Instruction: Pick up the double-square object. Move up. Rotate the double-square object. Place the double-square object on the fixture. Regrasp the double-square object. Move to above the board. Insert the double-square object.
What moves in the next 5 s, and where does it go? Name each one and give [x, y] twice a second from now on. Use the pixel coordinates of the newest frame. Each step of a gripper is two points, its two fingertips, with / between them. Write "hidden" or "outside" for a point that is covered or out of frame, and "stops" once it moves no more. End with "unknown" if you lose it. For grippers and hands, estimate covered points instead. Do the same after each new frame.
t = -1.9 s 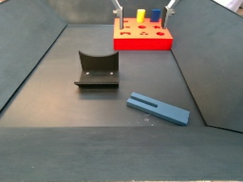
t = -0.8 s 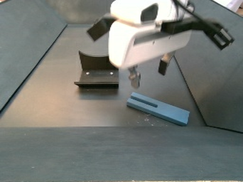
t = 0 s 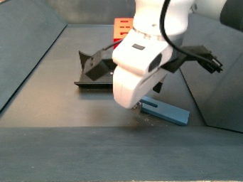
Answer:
blue two-pronged block: [158, 109] [158, 109] [160, 109] [158, 108] [159, 104] [163, 93] [169, 72] [169, 70] [164, 72] [159, 73] [149, 72]
gripper: [138, 110]/[155, 92] [135, 114]/[151, 95] [141, 108]/[148, 99] [139, 106]/[147, 98] [140, 103]/[147, 94] [142, 91]/[150, 83] [149, 67]/[156, 61] [149, 64]/[159, 60] [148, 63]/[161, 61] [147, 62]/[161, 63] [147, 61]/[161, 64]

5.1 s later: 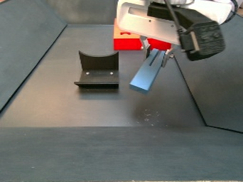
blue two-pronged block: [147, 71] [143, 69] [140, 66] [140, 62] [140, 59] [143, 57] [147, 56] [149, 55] [150, 58] [151, 64] [151, 71]
gripper: [148, 60]/[161, 64] [149, 59]/[160, 66] [150, 58]/[158, 66] [153, 58]/[156, 67] [155, 58]/[153, 67] [157, 59]/[151, 66] [159, 60]/[149, 65] [161, 61]/[148, 63] [161, 62]/[147, 62] [160, 70]/[147, 70] [158, 79]/[145, 79]

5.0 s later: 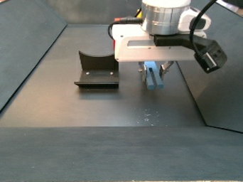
blue two-pronged block: [151, 71] [150, 76] [149, 80] stops
gripper: [158, 79]/[145, 79] [157, 84]/[145, 84] [156, 86]/[144, 87] [164, 80]/[136, 81] [167, 68]/[137, 69] [169, 59]/[140, 64] [165, 59]/[142, 70] [160, 57]/[146, 72] [155, 56]/[152, 74] [150, 56]/[158, 74] [146, 56]/[163, 73]

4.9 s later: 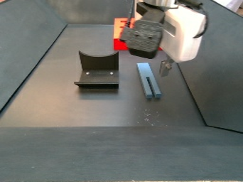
blue two-pronged block: [148, 81] [148, 81] [148, 81] [148, 81] [148, 81] [148, 81] [148, 81] [150, 80] [152, 69] [154, 56] [156, 43]
gripper: [147, 56]/[162, 73] [142, 58]/[166, 72] [140, 60]/[169, 69] [138, 63]/[170, 66] [139, 66]/[170, 66] [138, 76]/[167, 77] [137, 84]/[165, 84] [144, 87]/[156, 87] [145, 76]/[158, 76] [146, 65]/[159, 65] [148, 51]/[163, 51]

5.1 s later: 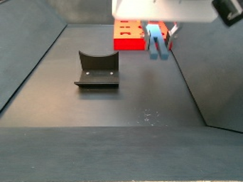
blue two-pronged block: [156, 41] [147, 19] [136, 1] [122, 2] [112, 5] [105, 14] [98, 22] [99, 42] hidden hidden hidden
gripper: [148, 48]/[163, 48] [150, 29]/[167, 30] [127, 2]/[142, 3] outside [104, 14]/[119, 15] [96, 24]/[112, 23] [90, 26]/[105, 26] [93, 51]/[106, 50] [93, 69]/[105, 68] [85, 71]/[111, 70] [80, 55]/[110, 55]

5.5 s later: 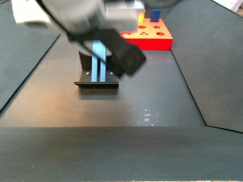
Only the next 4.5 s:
gripper: [77, 36]/[109, 36] [74, 3]/[107, 1] outside outside outside outside outside outside [82, 23]/[112, 21] [85, 44]/[112, 42]

